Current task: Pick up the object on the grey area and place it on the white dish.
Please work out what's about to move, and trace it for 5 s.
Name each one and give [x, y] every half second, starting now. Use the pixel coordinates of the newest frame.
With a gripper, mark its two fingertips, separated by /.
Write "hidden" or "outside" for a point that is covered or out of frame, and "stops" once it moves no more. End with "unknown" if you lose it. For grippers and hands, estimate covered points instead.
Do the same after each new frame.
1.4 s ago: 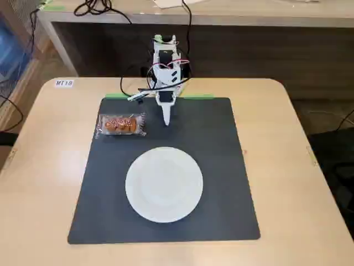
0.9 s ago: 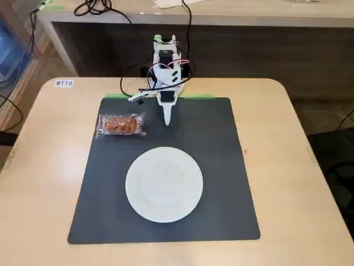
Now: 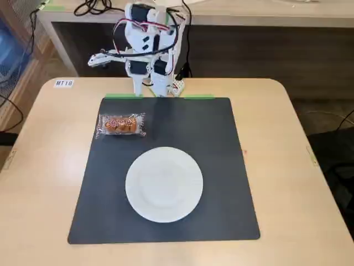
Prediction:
wrapped brown pastry: [121, 125] [121, 125] [121, 125] [121, 125] [121, 125] [120, 128] [119, 124] [134, 143] [155, 162] [164, 174] [165, 178]
white robot gripper: [138, 96]/[138, 94] [129, 114]/[130, 106] [122, 129]/[124, 115] [119, 138]/[122, 117] [118, 144]/[122, 118] [119, 143]/[122, 122] [119, 136]/[121, 121] [134, 155]/[136, 140] [155, 175]/[155, 159] [168, 189]/[166, 169] [166, 186]/[164, 162]

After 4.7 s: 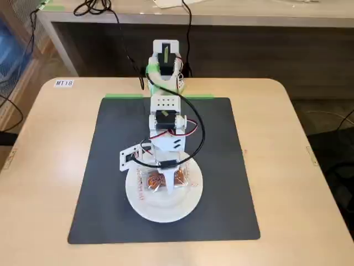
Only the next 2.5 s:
white robot gripper: [170, 193]/[169, 171] [165, 165]/[164, 144] [163, 127]/[164, 114] [164, 121]/[164, 114] [165, 126]/[165, 123] [165, 126]/[165, 123]

